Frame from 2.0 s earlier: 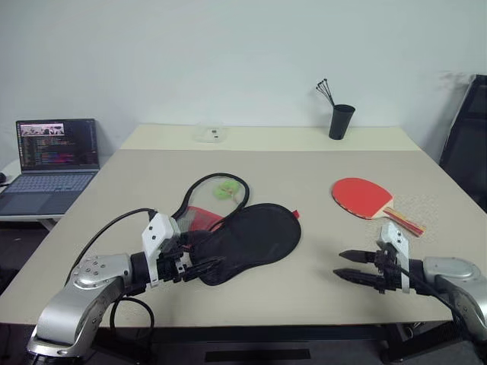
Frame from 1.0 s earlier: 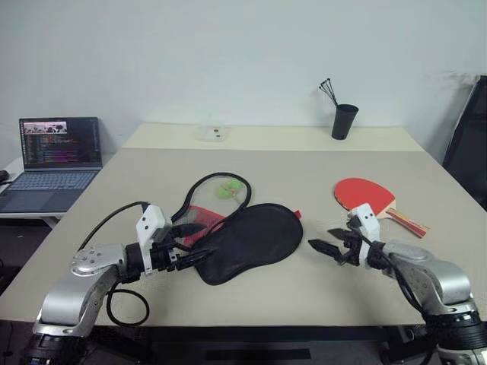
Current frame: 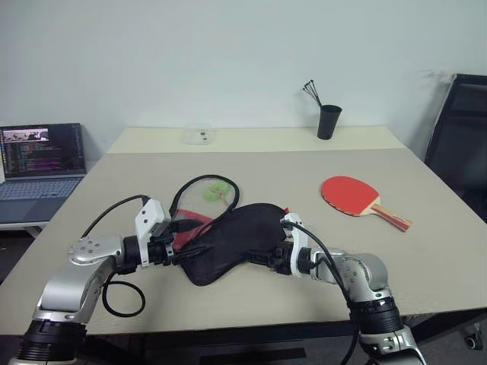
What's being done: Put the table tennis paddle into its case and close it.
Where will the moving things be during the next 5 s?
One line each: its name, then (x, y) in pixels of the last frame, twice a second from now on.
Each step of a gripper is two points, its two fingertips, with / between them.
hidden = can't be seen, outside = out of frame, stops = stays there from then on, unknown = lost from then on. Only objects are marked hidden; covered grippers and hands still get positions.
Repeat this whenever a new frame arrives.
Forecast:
red and black paddle case: (226, 230) (234, 227) (245, 224) (255, 220) (253, 224) (251, 224) (250, 224) (250, 224) (261, 222) stops
green zipper pull charm: (217, 191) (221, 193) (226, 195) (231, 198) stops
left gripper: (213, 246)/(204, 222) (217, 248)/(208, 224) (222, 251)/(212, 226) (228, 254)/(217, 229) (228, 253)/(217, 228) (230, 248)/(220, 223) (231, 243)/(223, 217) (230, 243)/(221, 218) (233, 235)/(224, 209) (237, 234)/(230, 208) (239, 234)/(231, 208)
right gripper: (243, 254)/(263, 247) (260, 244)/(272, 239) (280, 233)/(287, 229) (300, 222)/(302, 218) (299, 213)/(310, 206) (300, 219)/(317, 215) (291, 232)/(310, 230) (273, 233)/(288, 231) (301, 227)/(304, 224) (305, 223)/(308, 221) (317, 208)/(339, 200)

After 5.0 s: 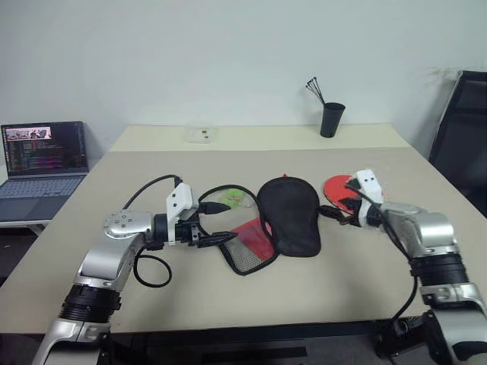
red table tennis paddle: (358, 199) (358, 199) (355, 202) (350, 206) (346, 217) (346, 221) (346, 224) (321, 213) (295, 201) (283, 207) (280, 212)
red and black paddle case: (263, 223) (261, 223) (260, 224) (258, 225) (248, 231) stops
left gripper: (239, 234)/(231, 208) (250, 232)/(243, 205) (250, 234)/(243, 207) (250, 236)/(243, 209) (251, 239)/(246, 211) (254, 240)/(250, 211) (257, 240)/(253, 212) (242, 241)/(236, 214) (226, 241)/(219, 215) stops
right gripper: (317, 208)/(339, 200) (382, 215)/(406, 205) (382, 226)/(402, 218) (378, 237)/(396, 229) (377, 259)/(391, 252) (359, 252)/(376, 245) (346, 246)/(364, 240) (324, 236)/(338, 231) (301, 226)/(311, 221) (286, 228)/(295, 224) (276, 227)/(293, 225)

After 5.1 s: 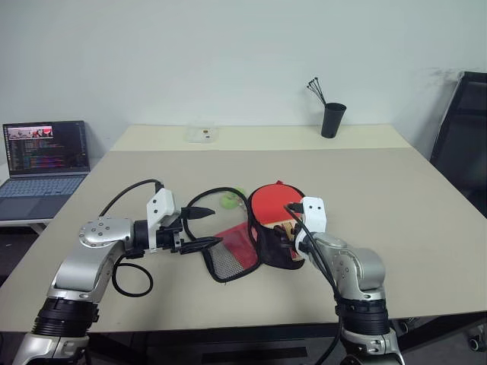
red table tennis paddle: (280, 213) (280, 213) (280, 213) (283, 212) (291, 211) (291, 211) (292, 211) (289, 211) (290, 211) stops
red and black paddle case: (248, 231) (248, 231) (249, 231) (252, 230) (259, 230) (259, 230) (260, 230) (257, 230) (264, 227) (276, 221) (288, 216)
left gripper: (224, 239)/(216, 213) (222, 240)/(215, 214) (224, 240)/(216, 214) (224, 240)/(216, 214) (224, 239)/(216, 214) (224, 239)/(216, 213) (222, 240)/(214, 214) (212, 247)/(202, 226) (217, 236)/(210, 224) (243, 218)/(239, 211) (270, 201)/(268, 197)
right gripper: (275, 227)/(293, 224) (289, 220)/(312, 217) (288, 227)/(306, 223) (285, 230)/(299, 226) (296, 226)/(305, 224) (295, 222)/(307, 221) (308, 223)/(330, 220) (300, 222)/(321, 210) (305, 227)/(324, 211) (315, 229)/(335, 212) (326, 232)/(345, 213)

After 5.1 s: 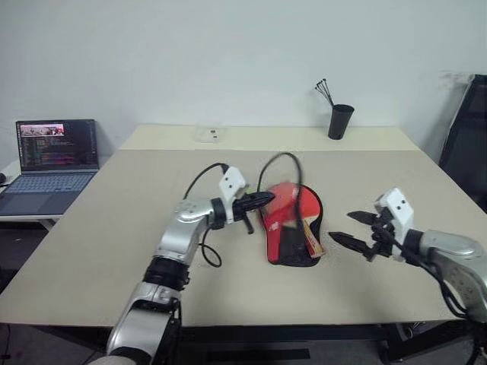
red table tennis paddle: (294, 211) (290, 211) (288, 211) (287, 211) (285, 211) (284, 212) (280, 212) (276, 215) (276, 227) (281, 246) (284, 249)
red and black paddle case: (290, 215) (288, 221) (286, 222) (286, 222) (285, 222) (284, 222) (280, 222) (277, 223) (277, 236) (282, 257) (285, 261)
green zipper pull charm: (240, 198) hidden (234, 198) (234, 198) (234, 198) (233, 198) (229, 199) (227, 199) (230, 203) (236, 210) (237, 211)
left gripper: (275, 197)/(274, 195) (265, 203)/(264, 201) (242, 207)/(242, 205) (237, 207)/(236, 205) (238, 207)/(237, 204) (238, 206)/(237, 204) (237, 207)/(236, 205) (230, 225)/(229, 223) (222, 253)/(222, 250) (224, 261)/(224, 257) (225, 259)/(224, 256)
right gripper: (328, 233)/(347, 214) (321, 238)/(340, 224) (302, 250)/(320, 238) (292, 248)/(306, 238) (292, 239)/(306, 231) (294, 233)/(311, 226) (291, 231)/(304, 226) (287, 235)/(291, 232) (286, 249)/(290, 247) (293, 269)/(297, 268) (297, 274)/(301, 271)

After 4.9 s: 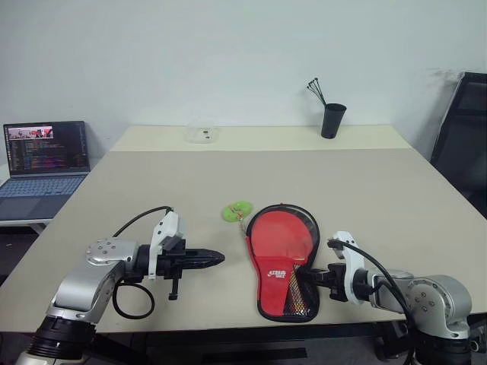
green zipper pull charm: (237, 211) (238, 211) (238, 211) (238, 211) (239, 210) (240, 209) (245, 206) (250, 202) hidden hidden hidden
left gripper: (225, 259)/(224, 256) (226, 247)/(225, 244) (228, 230)/(223, 225) (233, 211)/(215, 198) (239, 213)/(224, 203) (240, 215)/(232, 210) (244, 211)/(242, 209) (259, 205)/(257, 203) (286, 205)/(284, 203) (312, 208)/(310, 205) (309, 200)/(303, 191)
right gripper: (297, 274)/(301, 271) (308, 274)/(320, 265) (310, 269)/(327, 252) (292, 255)/(309, 233) (281, 242)/(299, 221) (266, 241)/(286, 221) (257, 249)/(277, 233) (260, 254)/(280, 238) (256, 265)/(276, 248) (254, 267)/(275, 252) (251, 267)/(272, 252)

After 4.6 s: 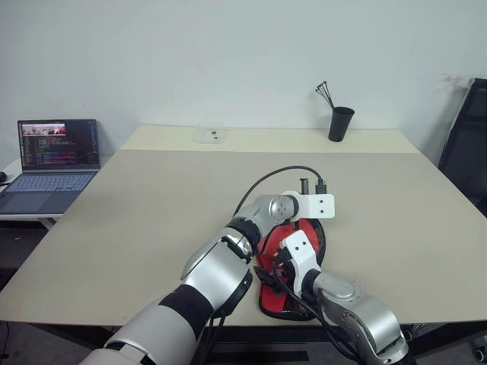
green zipper pull charm: hidden hidden (312, 218) (312, 218) (311, 218) (315, 216) (320, 214) (324, 212) (339, 238) (349, 277) (345, 321)
left gripper: (315, 209)/(314, 207) (308, 198)/(301, 187) (294, 189)/(285, 171) (274, 217)/(266, 199) (269, 228)/(261, 210) (276, 237)/(270, 218) (286, 246)/(282, 227) (296, 256)/(294, 236) (299, 257)/(296, 237) (302, 257)/(299, 238) (306, 258)/(302, 238)
right gripper: (253, 267)/(275, 252) (250, 267)/(272, 252) (261, 269)/(282, 251) (287, 230)/(308, 214) (292, 217)/(309, 207) (299, 216)/(311, 208) (306, 215)/(314, 209) (314, 214)/(317, 211) (329, 240)/(332, 236) (339, 281)/(342, 277) (337, 329)/(341, 324)

